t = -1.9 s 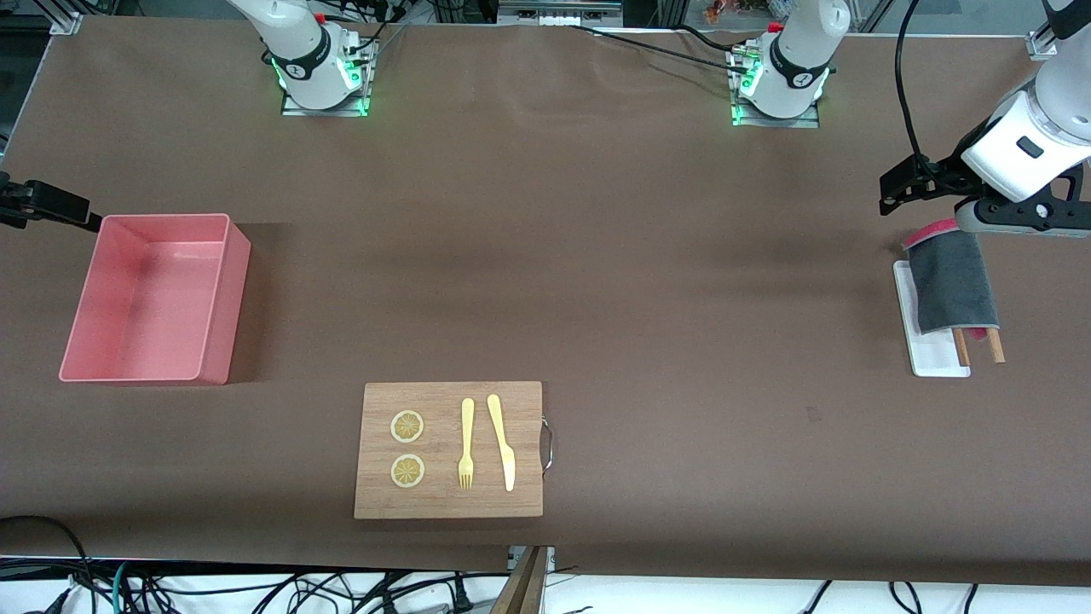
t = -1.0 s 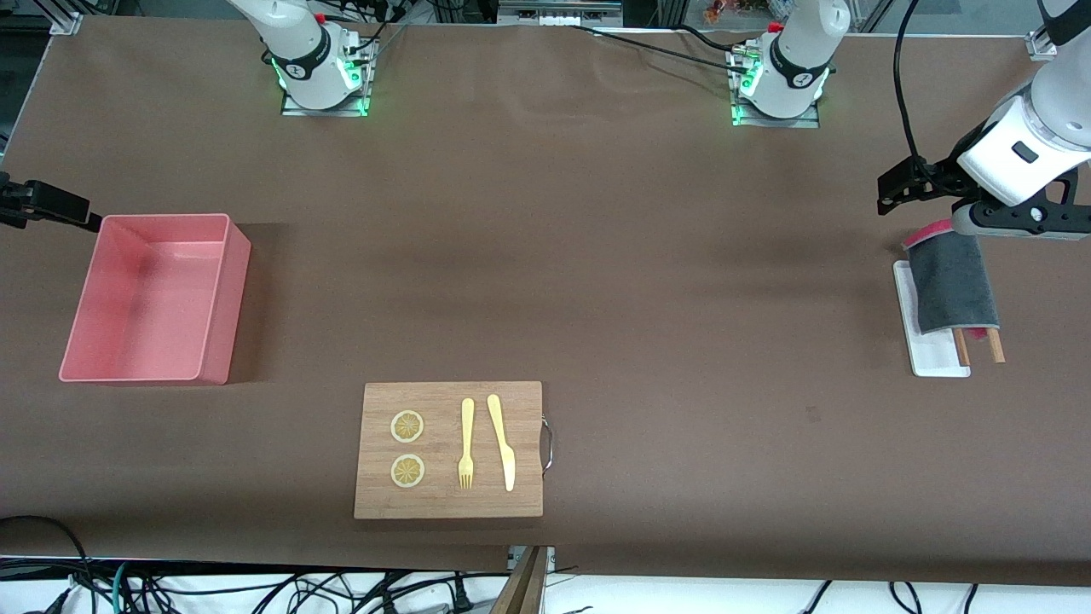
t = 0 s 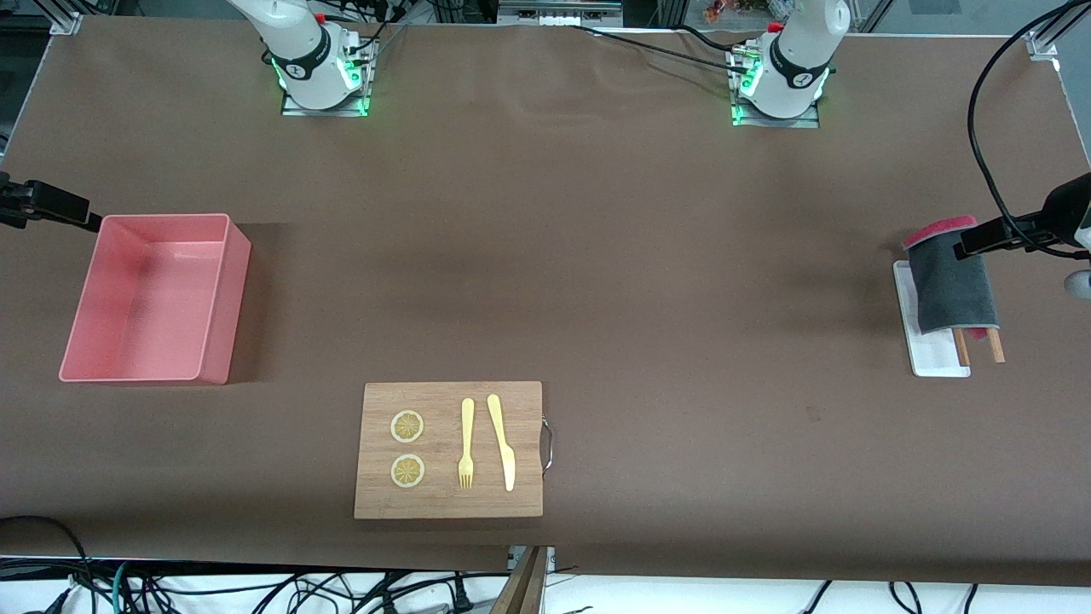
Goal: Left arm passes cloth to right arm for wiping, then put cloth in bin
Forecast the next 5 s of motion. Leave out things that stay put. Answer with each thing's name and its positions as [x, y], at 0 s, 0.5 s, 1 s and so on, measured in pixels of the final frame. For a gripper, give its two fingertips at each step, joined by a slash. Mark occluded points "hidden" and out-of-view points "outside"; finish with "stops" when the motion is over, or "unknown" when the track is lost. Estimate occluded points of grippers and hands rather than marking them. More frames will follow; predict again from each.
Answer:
robot's left gripper: [959, 252]/[1022, 244] [1007, 266]/[1061, 242] [926, 268]/[982, 230] [914, 261]/[960, 223] [898, 252]/[931, 214] [896, 259]/[917, 227] [905, 256]/[921, 229] [907, 249]/[915, 234] [918, 243]/[918, 242] [917, 243]/[917, 242] [932, 234]/[932, 233]
robot's right gripper: [28, 221]/[96, 225] [27, 221]/[96, 225] [27, 221]/[95, 225] [27, 221]/[95, 225] [27, 221]/[95, 225] [27, 221]/[95, 225] [27, 221]/[95, 225] [27, 221]/[96, 225] [30, 222]/[97, 225] [48, 234]/[113, 238] [52, 236]/[116, 239]

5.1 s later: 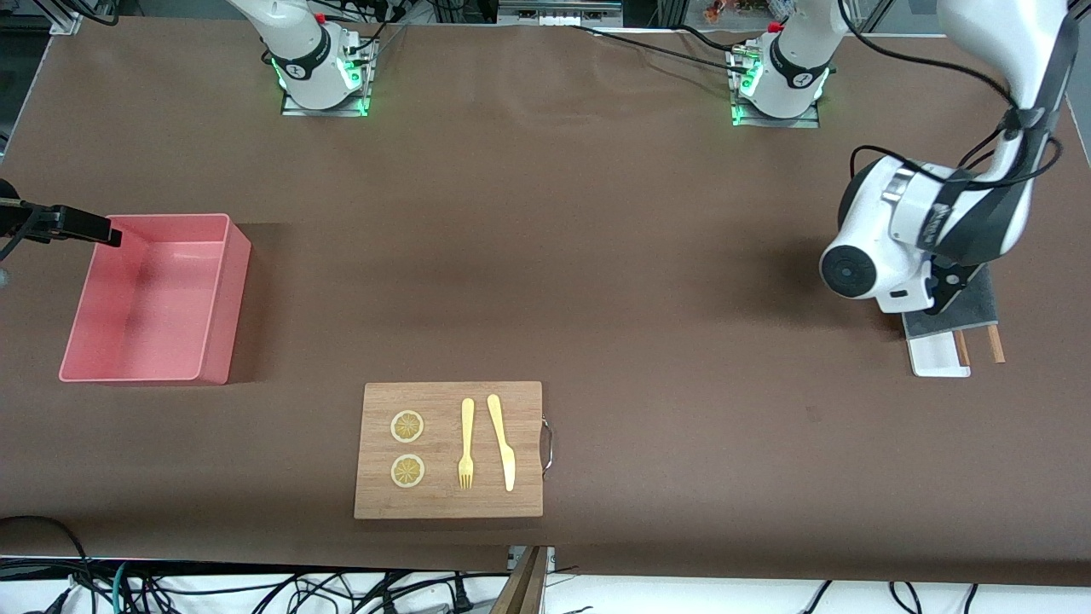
pink and grey cloth: [946, 287] [900, 278] [869, 267] [764, 254] [669, 258] [615, 267] [588, 242] [602, 251] [588, 247] [600, 251] [600, 249]
robot's left gripper: [938, 233]/[939, 232] [973, 221]/[974, 221] [920, 204]/[921, 203] [820, 199]/[821, 198] [703, 201]/[705, 201] [639, 193]/[640, 194] [612, 181]/[613, 181] stops
robot's right gripper: [52, 236]/[116, 239] [92, 245]/[153, 247] [175, 269]/[228, 278] [291, 272]/[338, 296] [363, 276]/[403, 309] [448, 278]/[482, 314] [479, 267]/[511, 306] [503, 257]/[535, 296] [538, 245]/[571, 281] [538, 250]/[568, 288] [529, 252]/[555, 294]

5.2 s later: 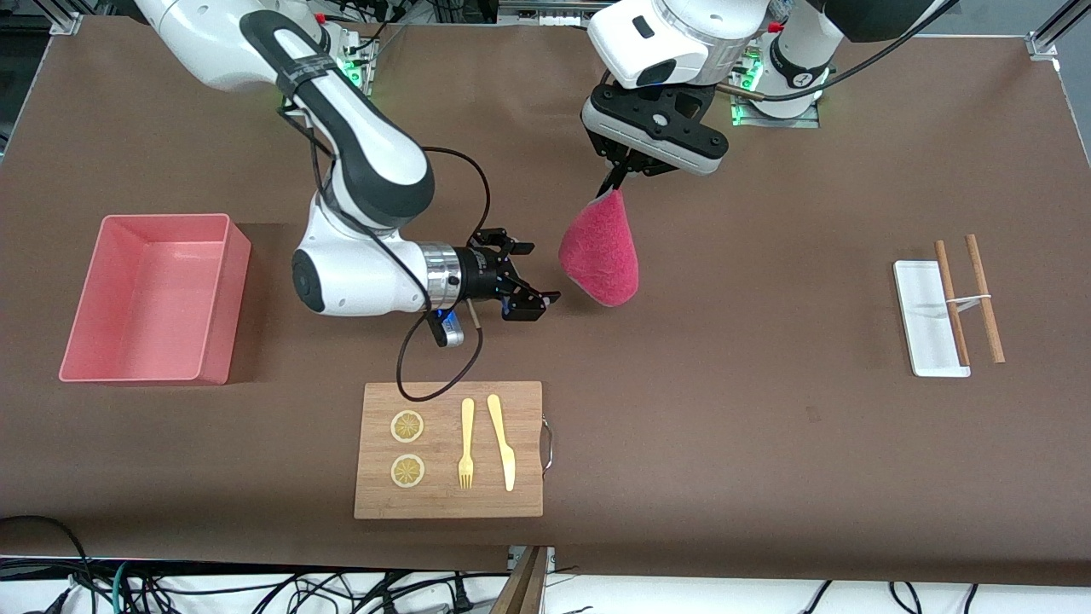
pink and grey cloth: [600, 249] [591, 249] [598, 251] [595, 247] [596, 240] [593, 237] [587, 239] [557, 260] [499, 278] [463, 278] [402, 276]
robot's left gripper: [613, 183]/[614, 184] [613, 183]/[614, 184] [613, 184]/[614, 184] [613, 184]/[614, 185] [609, 185]/[611, 185] [609, 185]/[611, 185] [605, 183]/[615, 187] [584, 169]/[643, 193] [629, 191]/[701, 213] [694, 199]/[768, 216] [698, 199]/[772, 216]
robot's right gripper: [532, 251]/[556, 295] [540, 248]/[560, 292] [553, 242]/[568, 286] [572, 230]/[587, 271] [578, 242]/[583, 256] [579, 250]/[579, 251] [571, 258]/[571, 259] [536, 267]/[537, 267] [485, 282]/[486, 282] [456, 276]/[457, 277] [380, 278]/[380, 279]

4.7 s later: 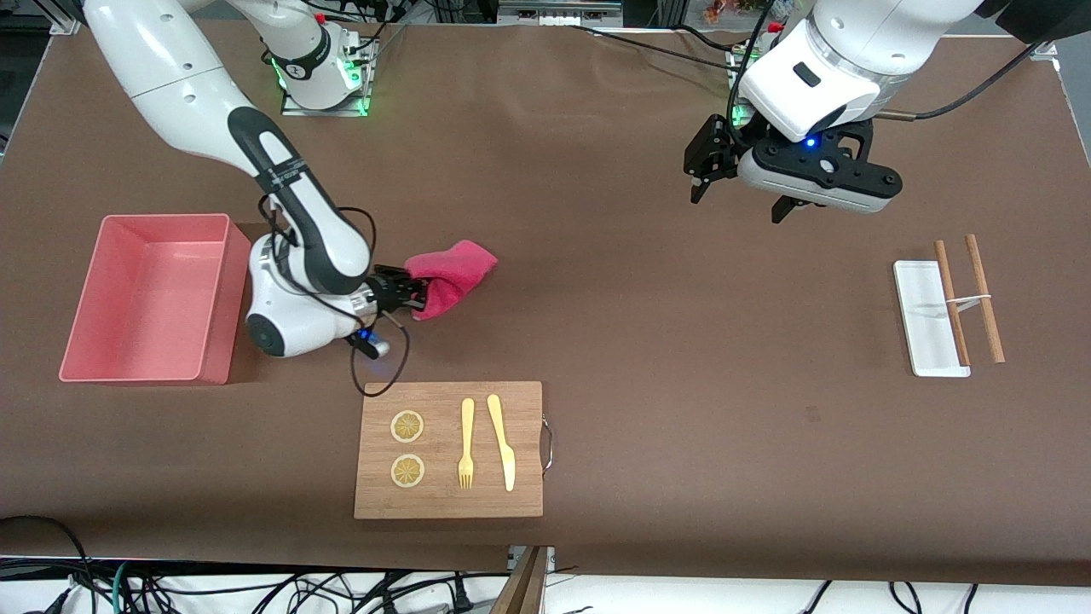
pink and grey cloth: [448, 276] [380, 276] [330, 285] [334, 297] [363, 303] [423, 300] [444, 303] [394, 308] [336, 301] [288, 295] [183, 274]
robot's left gripper: [697, 198]/[770, 215] [698, 199]/[772, 215] [709, 194]/[783, 210] [790, 215]/[869, 217] [932, 239]/[1014, 245] [897, 245]/[967, 254] [899, 221]/[967, 233] [924, 226]/[996, 235] stops
robot's right gripper: [429, 276]/[430, 277] [356, 281]/[357, 281] [307, 295]/[308, 295] [307, 308]/[308, 308] [359, 318]/[360, 319] [417, 316]/[418, 316] [439, 320]/[440, 321] [376, 325]/[377, 325] [316, 314]/[317, 314] [272, 290]/[274, 291] [161, 265]/[162, 265]

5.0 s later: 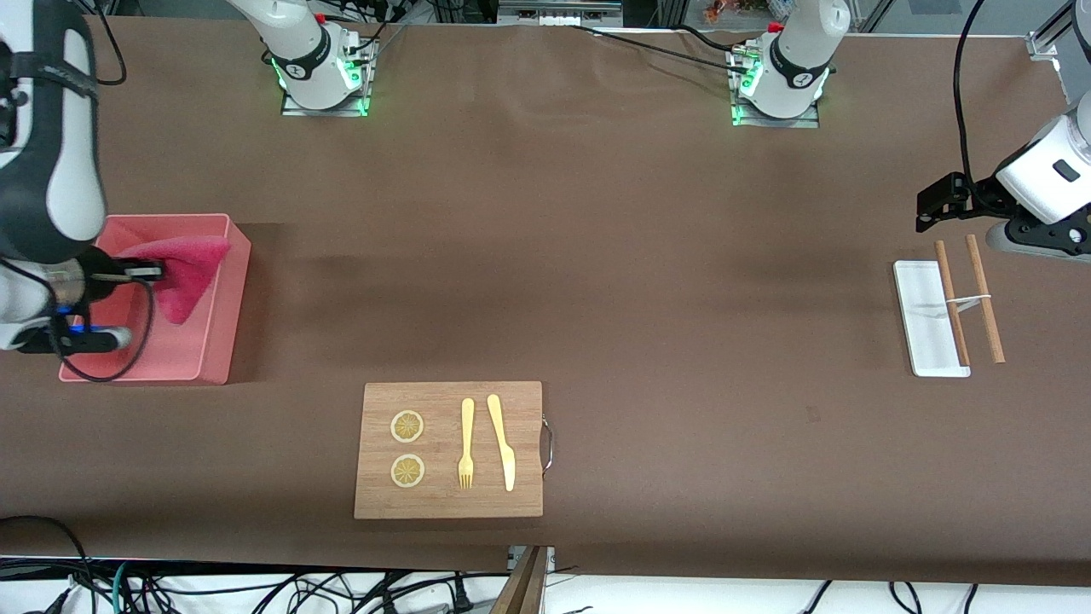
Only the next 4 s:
pink and grey cloth: [179, 273] [116, 268] [147, 278] [169, 292] stops
robot's right gripper: [157, 265]/[158, 265] [91, 261]/[92, 261] [127, 272]/[129, 272] [149, 295]/[150, 295] [144, 308]/[162, 306] [79, 319]/[136, 313] [79, 291]/[143, 277] [53, 248]/[124, 233] [78, 188]/[151, 187]

